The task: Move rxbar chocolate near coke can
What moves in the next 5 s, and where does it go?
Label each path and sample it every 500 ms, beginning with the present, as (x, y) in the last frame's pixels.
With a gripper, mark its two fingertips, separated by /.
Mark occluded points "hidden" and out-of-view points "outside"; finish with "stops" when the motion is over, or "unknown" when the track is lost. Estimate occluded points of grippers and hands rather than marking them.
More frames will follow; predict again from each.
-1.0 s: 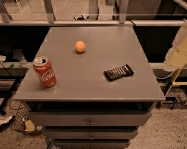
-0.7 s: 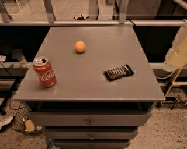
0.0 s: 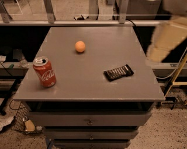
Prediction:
robot gripper: (150, 63)/(150, 0) (122, 59)/(107, 10) (114, 59)/(97, 17) (126, 65)/(112, 27) (134, 71)/(123, 37) (137, 76)/(127, 44) (135, 81)/(126, 51) (133, 84)/(125, 55) (131, 87)/(123, 59) (127, 83)/(123, 63) (124, 78)/(122, 68)

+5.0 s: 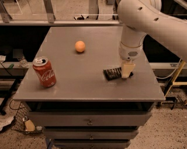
black rxbar chocolate bar: (118, 73) (117, 70) (112, 68) (106, 66) (100, 64) (87, 67) (76, 71) (72, 74) (70, 75) (70, 74) (69, 73)
robot gripper: (124, 78)/(122, 68) (124, 74)/(122, 64) (120, 72)/(118, 61) (114, 70)/(112, 60) (108, 68)/(105, 58) (95, 70)/(92, 61) (83, 74)/(80, 64) (80, 76)/(76, 67) (78, 77)/(75, 68) (77, 76)/(74, 67) (77, 75)/(73, 66)

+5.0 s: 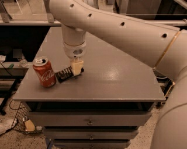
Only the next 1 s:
robot gripper: (77, 75)/(73, 66) (85, 80)/(77, 57) (101, 78)/(89, 46)

